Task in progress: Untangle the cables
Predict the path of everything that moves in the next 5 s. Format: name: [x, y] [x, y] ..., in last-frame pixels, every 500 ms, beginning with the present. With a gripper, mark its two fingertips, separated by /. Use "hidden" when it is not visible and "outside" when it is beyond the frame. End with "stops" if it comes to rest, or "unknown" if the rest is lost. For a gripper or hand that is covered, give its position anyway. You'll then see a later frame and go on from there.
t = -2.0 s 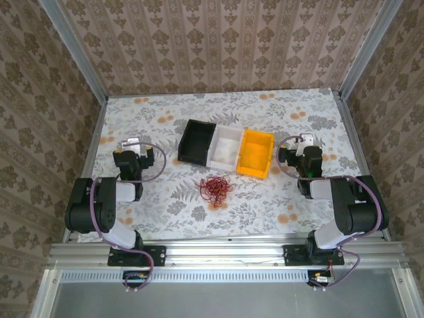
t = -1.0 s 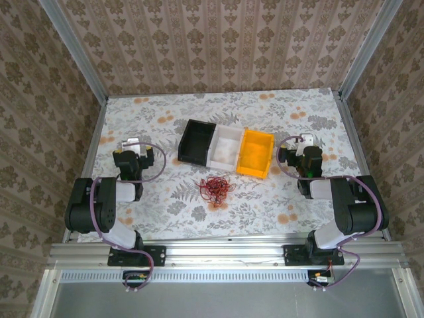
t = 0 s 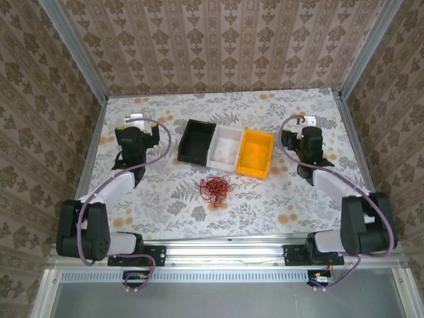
white plastic bin: [225, 148] [225, 148] [226, 145] [228, 140] [231, 134] stops
yellow plastic bin: [255, 153] [255, 153] [256, 148] [258, 139] [260, 130] stops
red and black cable bundle: [215, 190] [215, 190] [215, 190] [215, 190] [215, 190] [215, 190] [214, 190] [218, 185] [221, 180] [226, 176] [230, 173]
thin red cable: [217, 189] [217, 189] [217, 189] [217, 189] [217, 189] [217, 189] [215, 190] [219, 185] [223, 181] [228, 177] [233, 173]
thin red cable: [215, 190] [215, 190] [215, 190] [215, 190] [215, 190] [215, 190] [214, 190] [218, 185] [222, 181] [227, 177] [232, 173]
robot's left gripper: [125, 127]/[150, 126] [164, 136]/[185, 135] [172, 137]/[188, 136] [179, 144]/[187, 143] [188, 143]/[192, 143] [174, 140]/[189, 137] [174, 155]/[192, 156] [193, 165]/[209, 173] [207, 169]/[221, 180] [205, 163]/[221, 173] [202, 162]/[218, 173]
robot's right gripper: [286, 131]/[306, 132] [261, 139]/[280, 141] [248, 148]/[268, 149] [243, 152]/[262, 150] [231, 162]/[249, 157] [216, 179]/[228, 170] [217, 183]/[219, 180] [221, 174]/[221, 174] [225, 167]/[225, 167] [238, 165]/[238, 165] [247, 164]/[247, 164]

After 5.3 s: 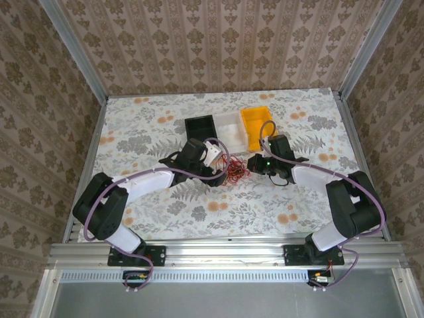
red and black cable bundle: [233, 170] [233, 170] [231, 170] [228, 169] [224, 170] [212, 171] [206, 170] [209, 170] [211, 170] [217, 168] [218, 171]
thin red cable: [236, 170] [236, 170] [237, 169] [237, 168] [237, 170] [219, 173] [209, 175] [212, 176] [215, 177] [237, 172] [249, 173]
thin red cable: [235, 170] [235, 170] [233, 170] [231, 169] [228, 170] [215, 170] [209, 169] [211, 169] [213, 169] [221, 168] [223, 170]
robot's left gripper: [206, 162]/[223, 175] [217, 168]/[231, 179] [225, 172]/[227, 174] [212, 171]/[212, 171] [200, 173]/[200, 173] [184, 173]/[185, 173] [196, 176]/[196, 176] [198, 175]/[198, 175] [197, 174]/[197, 174] [192, 173]/[192, 173] [188, 173]/[188, 173]
robot's right gripper: [248, 165]/[248, 165] [248, 165]/[248, 165] [248, 165]/[248, 165] [270, 158]/[270, 158] [290, 165]/[290, 165] [306, 171]/[306, 171] [252, 165]/[261, 166] [214, 177]/[221, 174] [216, 178]/[216, 178] [256, 169]/[256, 169] [273, 172]/[273, 172]

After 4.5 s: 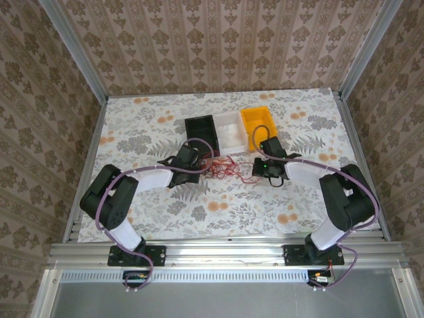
red and black cable bundle: [217, 168] [218, 171] [216, 171] [211, 172] [208, 173] [207, 173] [207, 174] [211, 175] [208, 177] [196, 179] [190, 181]
thin red cable: [237, 172] [249, 173] [252, 172] [248, 169] [247, 168] [248, 169] [254, 169] [263, 169] [276, 169] [291, 167] [298, 163]
thin red cable: [221, 168] [223, 170] [224, 170] [221, 169] [218, 168] [218, 169] [220, 169] [226, 169] [231, 168] [231, 164] [227, 161]
robot's left gripper: [192, 173]/[192, 173] [188, 173]/[188, 173] [183, 173]/[183, 173] [190, 170]/[204, 174] [218, 144]/[228, 154] [226, 157]/[234, 166] [226, 163]/[233, 171] [227, 170]/[228, 172] [226, 171]/[226, 171] [199, 168]/[199, 168] [173, 170]/[173, 170]
robot's right gripper: [257, 169]/[257, 169] [273, 171]/[273, 171] [280, 169]/[280, 169] [268, 169]/[268, 169] [264, 168]/[264, 168] [263, 168]/[263, 168] [269, 168]/[269, 168] [279, 165]/[279, 165] [292, 167]/[292, 167] [316, 169]/[316, 169] [325, 165]/[325, 165]

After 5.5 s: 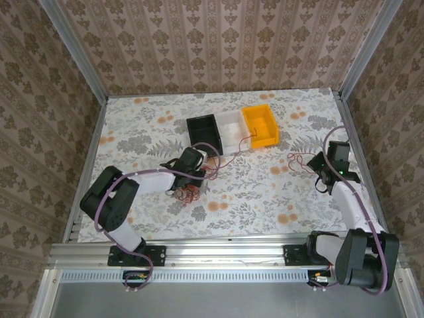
red and black cable bundle: [193, 184] [198, 184] [197, 180] [197, 194] [199, 198] stops
thin red cable: [300, 162] [290, 144] [288, 146] [289, 146] [286, 136] [271, 124] [261, 122] [256, 125] [256, 130] [259, 131] [260, 132]
thin red cable: [223, 160] [229, 156] [221, 141] [231, 172] [233, 180] stops
robot's left gripper: [198, 174]/[198, 174] [208, 169]/[208, 169] [203, 159]/[204, 159] [209, 186]/[209, 187] [207, 169]/[219, 187] [180, 140]/[203, 144] [170, 145]/[193, 144] [166, 143]/[190, 141] [168, 140]/[191, 138] [171, 139]/[195, 138] [193, 154]/[214, 162]
robot's right gripper: [318, 162]/[318, 162] [307, 143]/[307, 143] [303, 145]/[303, 145] [305, 146]/[305, 146] [305, 139]/[305, 139] [285, 120]/[285, 120] [270, 115]/[270, 115] [262, 126]/[262, 126] [265, 137]/[267, 139] [265, 129]/[273, 134] [240, 165]/[249, 164]

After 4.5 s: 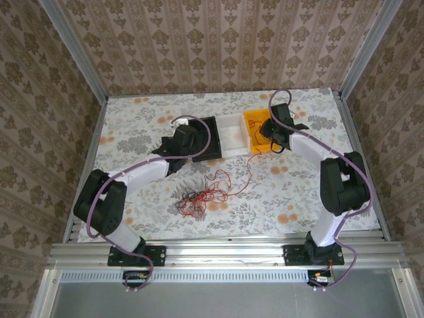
red and black cable bundle: [199, 198] [199, 198] [199, 198] [199, 198] [203, 195] [192, 185] [185, 180] [202, 182] [215, 184] stops
thin red cable: [234, 182] [233, 182] [233, 182] [233, 182] [233, 182] [236, 169] [273, 160] [269, 155] [261, 151] [243, 153] [237, 161]
robot's left gripper: [172, 139]/[195, 138] [193, 154]/[214, 162] [197, 170]/[215, 182] [188, 185]/[206, 198] [196, 195]/[201, 199] [185, 184]/[185, 184] [175, 179]/[175, 179] [203, 176]/[218, 184] [199, 159]/[216, 165] [218, 144]/[232, 149] [230, 139]/[243, 144]
robot's right gripper: [265, 129]/[273, 134] [240, 166]/[249, 164] [246, 173]/[256, 171] [251, 173]/[251, 173] [259, 166]/[259, 166] [288, 161]/[288, 161] [310, 164]/[310, 164] [289, 154]/[289, 154] [288, 144]/[288, 144] [265, 146]/[265, 146] [240, 155]/[240, 155]

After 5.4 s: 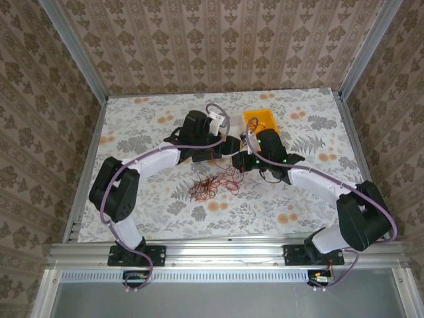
thin red cable: [232, 164] [231, 159] [233, 155] [232, 155] [231, 154] [231, 153] [230, 155] stops
robot's left gripper: [231, 140]/[242, 144] [238, 140]/[238, 141] [226, 135]/[227, 135] [228, 133]/[229, 133] [223, 132]/[224, 132] [223, 132]/[224, 132] [218, 131]/[218, 131] [213, 130]/[214, 130] [215, 130]/[216, 130] [224, 130]/[225, 130] [232, 132]/[233, 132]
robot's right gripper: [230, 160]/[230, 160] [224, 156]/[224, 156] [231, 153]/[239, 151] [231, 153]/[238, 151] [234, 152]/[240, 151] [231, 149]/[236, 149] [237, 147]/[244, 146] [230, 155]/[238, 153] [230, 155]/[239, 153] [223, 153]/[232, 152] [216, 151]/[222, 150]

